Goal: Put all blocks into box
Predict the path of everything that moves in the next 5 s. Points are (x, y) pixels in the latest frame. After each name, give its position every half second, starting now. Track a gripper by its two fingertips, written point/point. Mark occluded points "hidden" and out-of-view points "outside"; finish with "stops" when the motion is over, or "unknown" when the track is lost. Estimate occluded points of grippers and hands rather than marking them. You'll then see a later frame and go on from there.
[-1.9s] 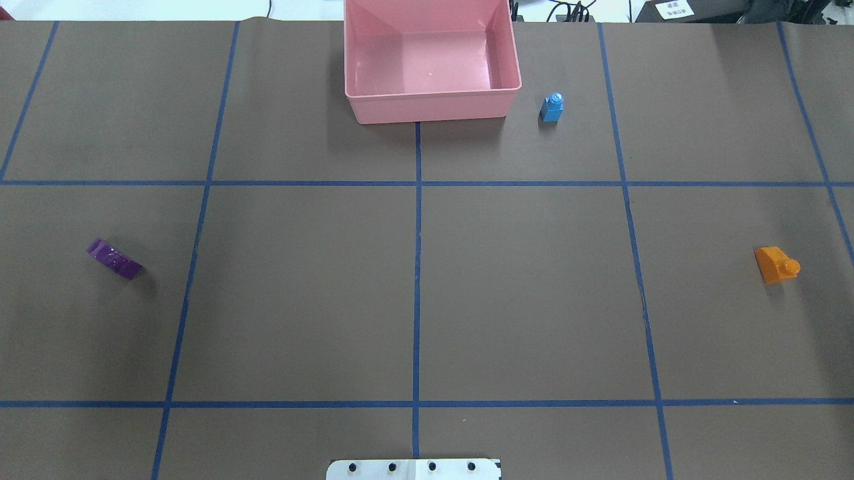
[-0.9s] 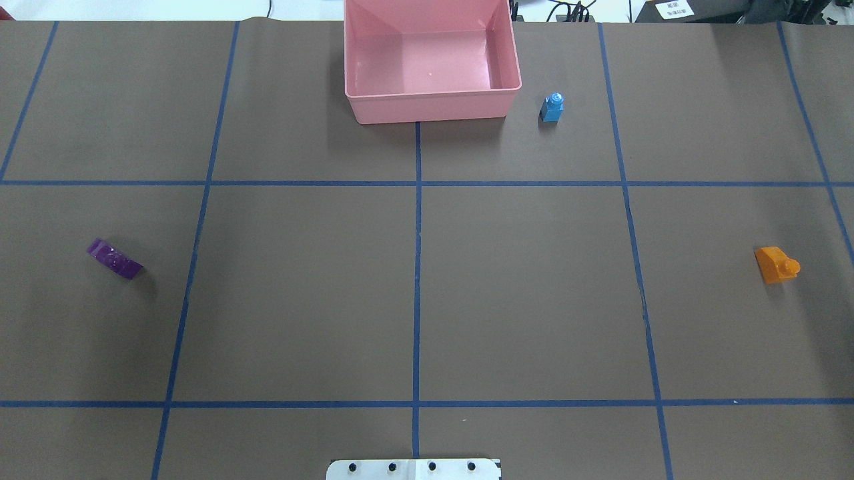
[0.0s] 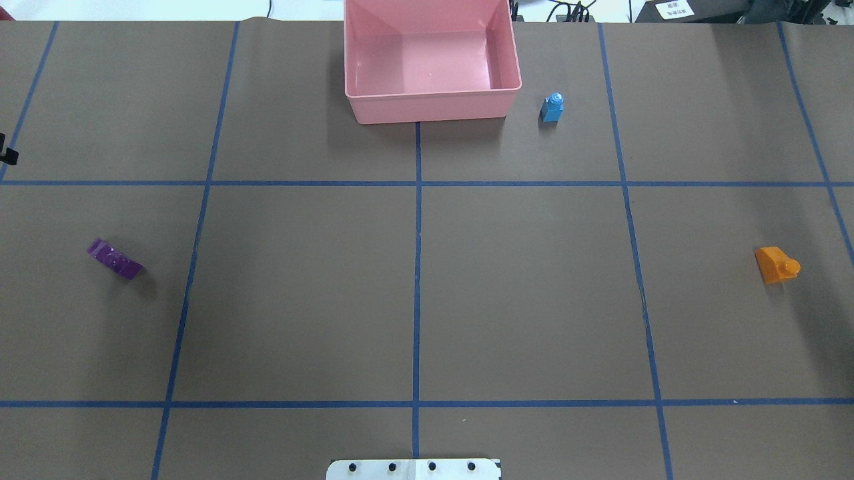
purple block: (115, 259) (115, 259) (115, 259) (115, 259) (116, 260) (117, 261) (125, 258) (173, 207) (202, 173) (207, 160) (274, 117)
robot's left gripper: outside outside/(38, 171) (20, 246)/(72, 214) (41, 269)/(88, 234) (73, 270)/(109, 242) (92, 268)/(109, 255) (105, 250)/(126, 236) (167, 194)/(188, 180) (178, 176)/(199, 161) (186, 158)/(207, 144) (285, 81)/(303, 66)
robot's right gripper: outside outside outside (849, 139)/outside (844, 142)/outside (834, 146)/outside (795, 176)/(844, 177) (751, 220)/(798, 216) (749, 245)/(795, 240) (745, 265)/(785, 259) (745, 271)/(771, 267)

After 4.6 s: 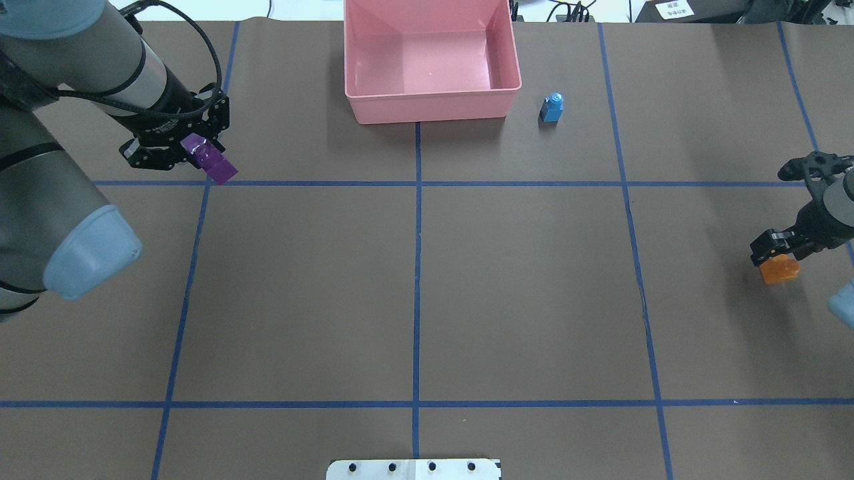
purple block: (208, 157) (290, 108) (372, 58) (429, 34) (425, 73) (424, 85) stops
orange block: (777, 264) (777, 256) (777, 247) (772, 216) (755, 132) (699, 40) (580, 1) (490, 10) (462, 62) (452, 83) (451, 84)
robot's left gripper: (194, 149)/(214, 134) (315, 63)/(332, 47) (407, 28)/(421, 12) (411, 35)/(423, 20) (409, 55)/(432, 28) (372, 50)/(411, 13) (254, 66)/(305, 35) (119, 119)/(192, 103) (41, 162)/(122, 151) (31, 168)/(113, 158) (23, 172)/(106, 163)
robot's right gripper: (744, 267)/(782, 262) (746, 271)/(770, 268) (754, 252)/(771, 250) (772, 204)/(788, 204) (752, 135)/(768, 136) (671, 22)/(690, 26) outside (472, 5)/(490, 7) (449, 24)/(479, 25) (490, 13)/(537, 14) (561, 67)/(603, 63)

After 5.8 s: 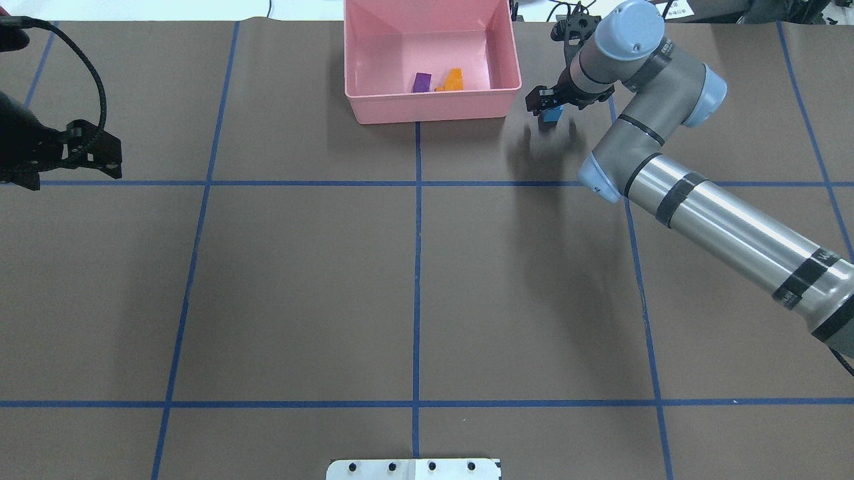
small blue block: (552, 108) (555, 100) (556, 87) (540, 32) (522, 11) (501, 25) (480, 40) (475, 54) (485, 68) stops
robot's left gripper: (10, 181)/(95, 171) (14, 182)/(98, 172) (26, 182)/(108, 172) outside/(78, 203) outside/(58, 319) outside/(39, 430) outside outside outside outside outside
robot's right gripper: (529, 112)/(570, 107) (528, 110)/(555, 107) (546, 86)/(561, 85) (539, 14)/(558, 16) outside (458, 19)/(476, 24) (453, 44)/(470, 48) (453, 14)/(487, 18) outside outside outside

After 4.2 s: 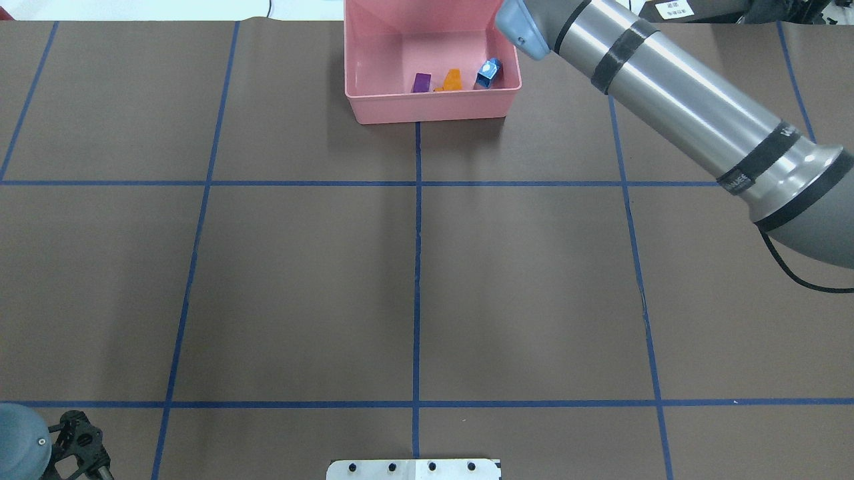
long blue block: hidden hidden hidden hidden hidden hidden hidden hidden (147, 472) (164, 397) (192, 276)
robot's left gripper: outside outside outside outside outside outside outside outside outside (109, 438)/(129, 448) (161, 279)/(181, 283)

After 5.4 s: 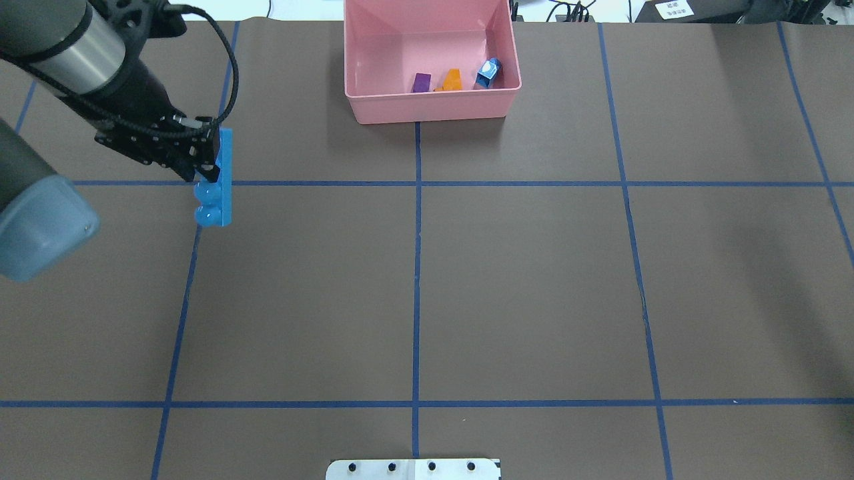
long blue block: (215, 177) (295, 87) (367, 7) (384, 11) (401, 15) (412, 16) (397, 34) (388, 62) (391, 69) stops
robot's left gripper: (185, 175)/(206, 175) (272, 31)/(294, 26) outside outside (395, 2)/outside outside outside outside outside outside (381, 10)/outside

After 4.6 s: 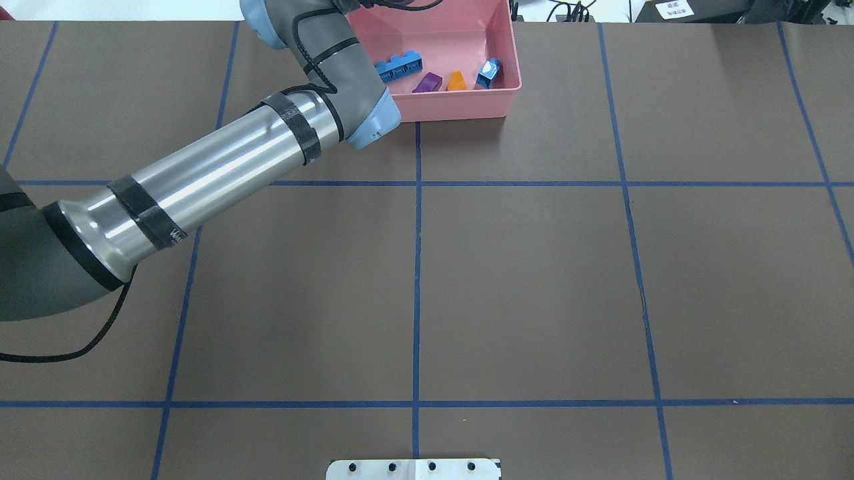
green block: hidden hidden hidden hidden hidden (550, 11) (528, 19) (491, 34) (473, 39) (478, 35) (478, 35)
robot's left gripper: outside (369, 18)/(428, 6) (252, 92)/(310, 85) (106, 157)/(167, 164) outside/(6, 205) outside outside outside outside outside outside
robot's right gripper: outside outside outside outside (710, 65)/(730, 64) (572, 0)/(591, 1) outside outside outside (612, 6)/(662, 1) (821, 99)/outside

